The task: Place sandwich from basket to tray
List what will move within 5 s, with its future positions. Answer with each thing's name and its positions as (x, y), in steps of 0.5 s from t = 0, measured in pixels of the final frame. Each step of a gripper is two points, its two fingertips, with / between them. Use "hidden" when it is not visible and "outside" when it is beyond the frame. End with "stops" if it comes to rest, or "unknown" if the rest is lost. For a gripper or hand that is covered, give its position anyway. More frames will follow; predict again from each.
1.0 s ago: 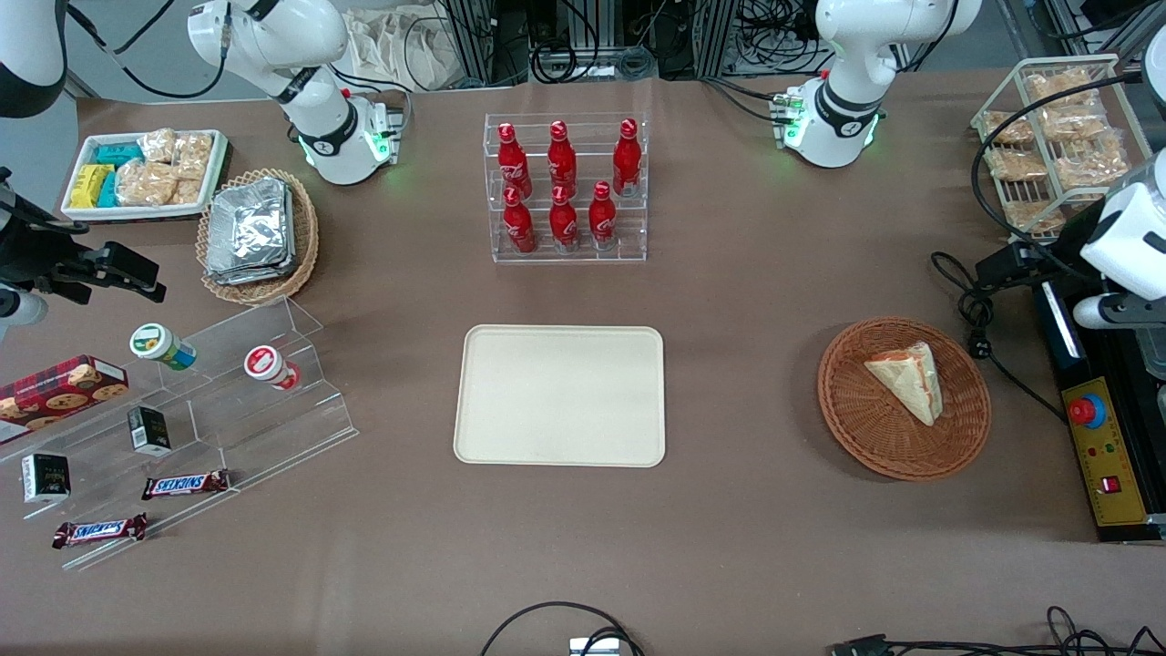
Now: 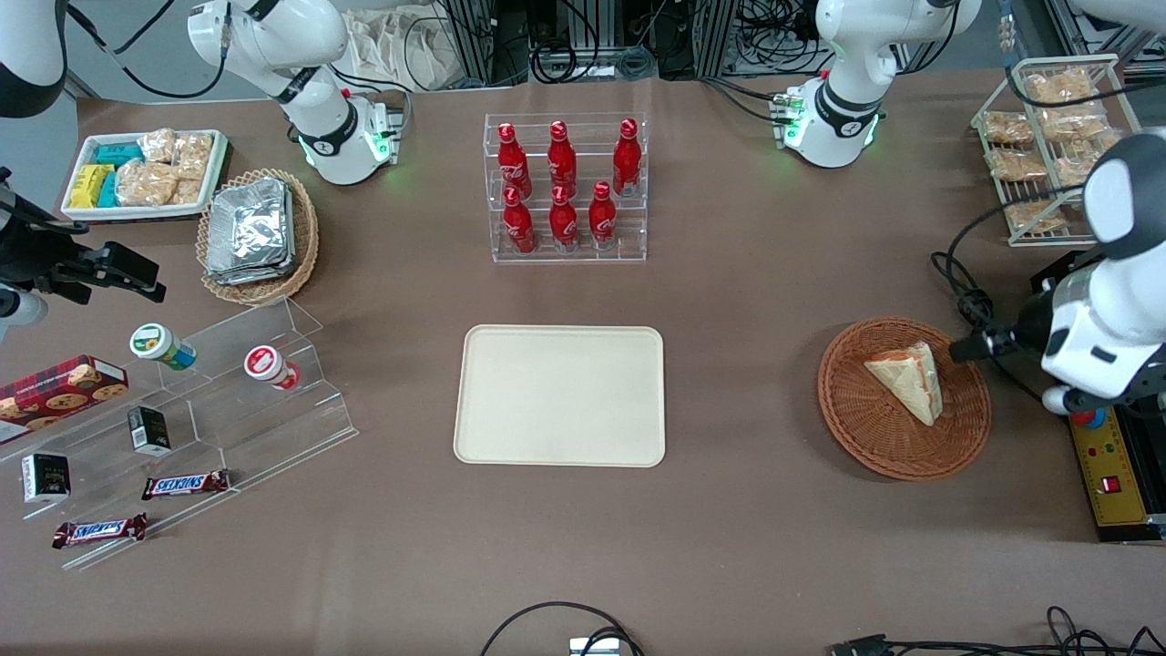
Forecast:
wrapped triangular sandwich: (909, 379) (909, 379) (909, 379) (910, 383) (933, 375) (920, 356) (874, 348) hidden hidden hidden (634, 405)
gripper: (956, 355)/(1017, 337) (942, 387)/(977, 348) (911, 392)/(940, 356) (898, 391)/(921, 363) (922, 377)/(936, 364) (985, 348)/(996, 343) (815, 330)/(827, 329) (677, 373)/(686, 372) (641, 391)/(649, 390) (625, 395)/(649, 394) (639, 364)/(694, 358)

